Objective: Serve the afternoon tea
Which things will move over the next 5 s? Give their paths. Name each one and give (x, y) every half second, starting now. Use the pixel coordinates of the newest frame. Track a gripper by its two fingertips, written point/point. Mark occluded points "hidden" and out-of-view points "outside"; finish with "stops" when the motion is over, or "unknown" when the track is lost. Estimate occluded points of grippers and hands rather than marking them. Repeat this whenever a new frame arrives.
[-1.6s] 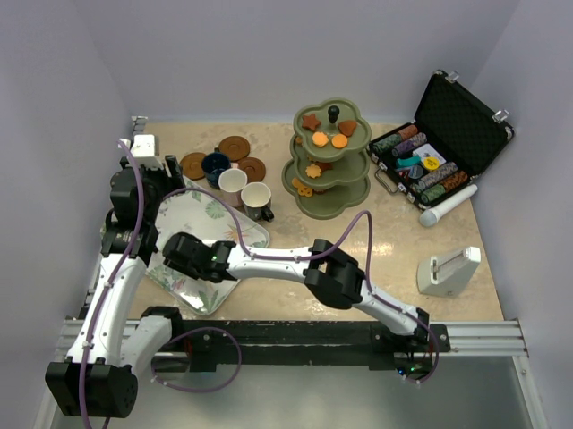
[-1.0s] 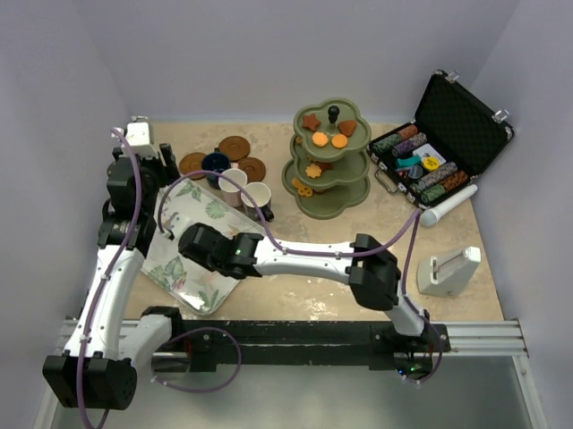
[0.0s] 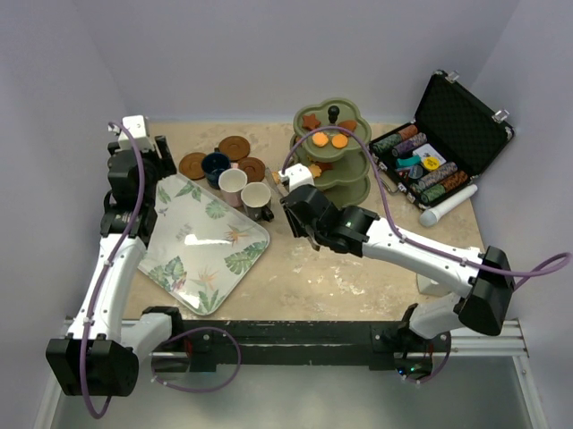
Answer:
metal tongs: (291, 208) (309, 211) (321, 215) (323, 219) (325, 220) (324, 213) (312, 214) (300, 213) (311, 184) (375, 139) (391, 171)
round orange cookie: (276, 177) hidden hidden hidden hidden hidden hidden hidden hidden (315, 199) (315, 199)
robot's right gripper: (293, 219)/(303, 214) (309, 224)/(319, 220) (318, 224)/(328, 221) (322, 229)/(332, 226) (321, 232)/(335, 227) (322, 226)/(336, 222) (313, 227)/(326, 223) (295, 226)/(307, 222) (287, 211)/(299, 207) (358, 138)/(371, 138) (384, 180)/(394, 182)

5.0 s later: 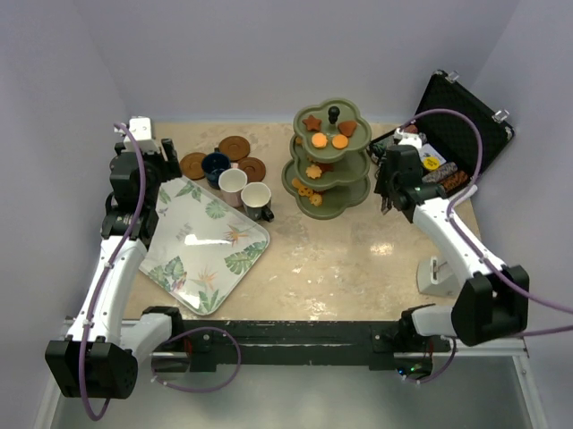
metal tongs: (390, 173) (383, 201) (381, 217) stops
robot's left gripper: (148, 153)/(174, 151) (155, 154)/(181, 152) (163, 151)/(190, 151) (170, 151)/(197, 153) (184, 155)/(210, 159) (180, 157)/(206, 159) (164, 158)/(190, 156) (169, 170)/(189, 168) (179, 153)/(200, 150) (187, 160)/(206, 157) (203, 164)/(216, 163)
robot's right gripper: (382, 183)/(392, 185) (374, 211)/(385, 214) (371, 228)/(388, 232) (372, 220)/(401, 230) (396, 179)/(426, 194) (325, 152)/(353, 150) (247, 201)/(268, 192) (216, 179)/(238, 167) (224, 155)/(245, 147) (226, 169)/(244, 159) (231, 171)/(247, 163)

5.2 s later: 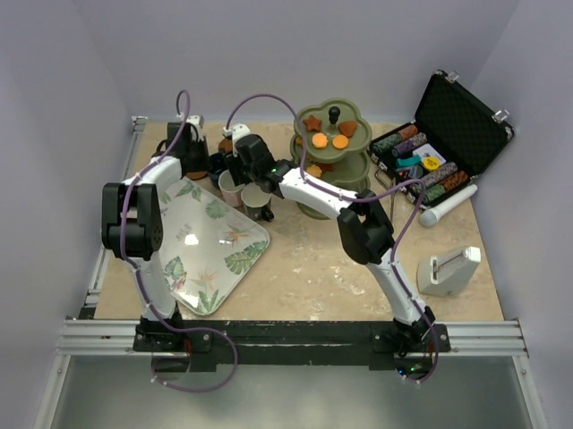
dark blue mug: (218, 168) (217, 163) (205, 147) (181, 134) (179, 135) (182, 140) (181, 140) (182, 140) (182, 142) (185, 152) (185, 157)
robot's left gripper: (208, 164)/(212, 164) (207, 165)/(209, 164) (192, 139)/(194, 139) (160, 131)/(161, 131) (164, 135)/(166, 134) (166, 138)/(168, 137) (165, 138)/(167, 137) (166, 140)/(168, 139) (166, 140)/(167, 139) (169, 154)/(170, 153) (169, 156)/(171, 155)
robot's right gripper: (233, 174)/(245, 167) (238, 172)/(241, 170) (226, 173)/(246, 162) (217, 142)/(241, 132) (231, 154)/(246, 149) (239, 154)/(248, 151) (249, 170)/(258, 166) (253, 173)/(264, 168) (258, 175)/(269, 169) (248, 160)/(270, 147) (236, 160)/(258, 144)

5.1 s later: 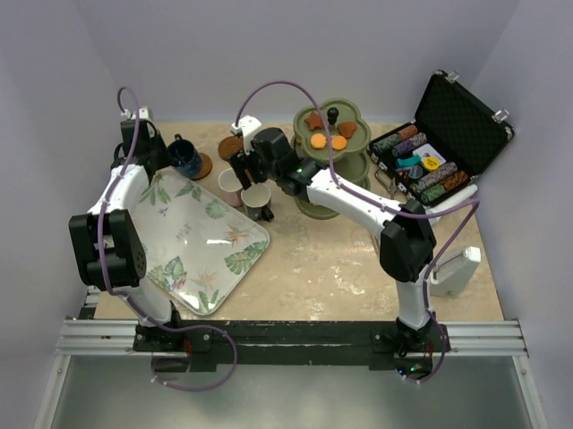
cream mug with black handle: (257, 200) (257, 200) (260, 202) (277, 199) (273, 248) (259, 270) (257, 275) stops
robot's right gripper: (239, 173)/(259, 158) (256, 180)/(270, 171) (264, 193)/(266, 191) (284, 190)/(287, 188) (279, 241)/(282, 238) (263, 260)/(266, 257) (252, 267)/(267, 253) (241, 212)/(265, 195) (238, 138)/(251, 134) (249, 158)/(255, 155) (250, 163)/(254, 161)

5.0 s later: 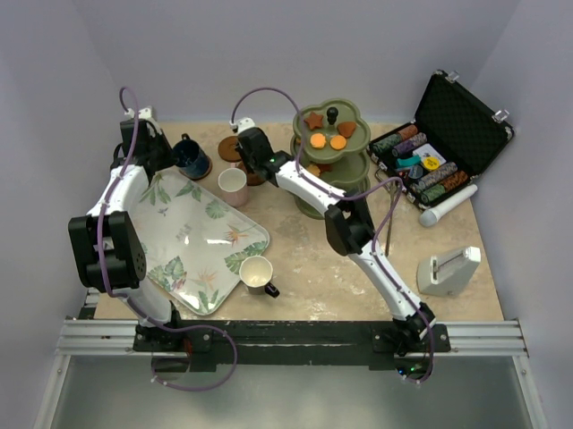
dark blue mug: (192, 158) (192, 158) (193, 158) (193, 158) (194, 157) (195, 155) (196, 155) (206, 152) (248, 163) (269, 193) (266, 196)
brown wooden coaster: (252, 173) (253, 174) (257, 180) (263, 197) (275, 220) (289, 232) (294, 236) stops
robot's left gripper: (175, 156)/(177, 156) (176, 156)/(178, 156) (176, 156)/(178, 155) (177, 156)/(179, 155) (177, 156)/(179, 155) (179, 154)/(180, 153) (179, 154)/(180, 153) (180, 146)/(182, 146) (231, 141)/(233, 142) (263, 178)/(265, 179) (258, 187)/(260, 188)
robot's right gripper: (250, 162)/(254, 160) (251, 172)/(254, 170) (256, 180)/(259, 179) (264, 200)/(266, 199) (280, 222)/(282, 221) (295, 235)/(297, 234) (280, 227)/(297, 222) (245, 177)/(272, 167) (295, 131)/(327, 121) (289, 178)/(312, 163) (297, 195)/(319, 187)

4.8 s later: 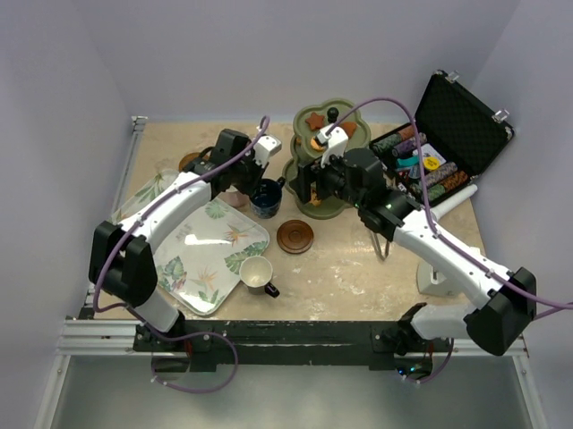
dark blue mug: (266, 198) (266, 195) (245, 172) (251, 175) (252, 178) (248, 179) (247, 180) (246, 178) (249, 182) (273, 210) (282, 221)
brown wooden coaster: (295, 236) (295, 236) (295, 236) (295, 236) (317, 242) (319, 243) (320, 243) (334, 240) (349, 237) (353, 236) (354, 236)
robot's left gripper: (258, 184)/(260, 185) (256, 182)/(258, 183) (233, 161)/(235, 161) (238, 163)/(240, 164) (238, 166)/(240, 167) (235, 168)/(237, 169) (235, 169)/(237, 170) (234, 166)/(236, 167) (234, 168)/(236, 169) (269, 193)/(270, 195) (278, 206)/(280, 208)
robot's right gripper: (291, 182)/(314, 170) (292, 224)/(314, 217) (295, 236)/(318, 231) (297, 234)/(320, 233) (325, 238)/(349, 240) (298, 235)/(318, 233) (301, 242)/(315, 240) (312, 236)/(324, 237) (334, 231)/(350, 232) (322, 185)/(347, 185) (287, 216)/(306, 213)

